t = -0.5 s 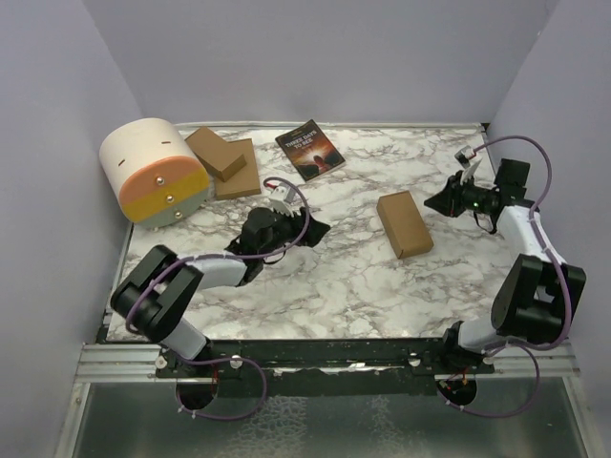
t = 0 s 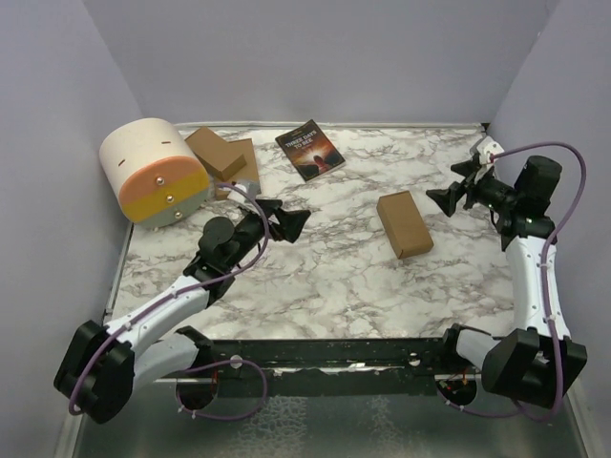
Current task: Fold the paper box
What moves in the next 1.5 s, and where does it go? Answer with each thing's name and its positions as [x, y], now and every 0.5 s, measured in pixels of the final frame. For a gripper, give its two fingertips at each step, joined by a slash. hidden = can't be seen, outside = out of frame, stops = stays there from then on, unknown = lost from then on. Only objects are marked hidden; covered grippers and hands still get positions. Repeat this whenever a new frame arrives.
robot's left gripper: [283, 201]/[309, 211] [260, 163]/[292, 171] [256, 133]/[292, 144] [256, 137]/[293, 148]
robot's right gripper: [428, 190]/[451, 167] [438, 158]/[466, 137] [452, 130]/[486, 107] [455, 128]/[490, 111]

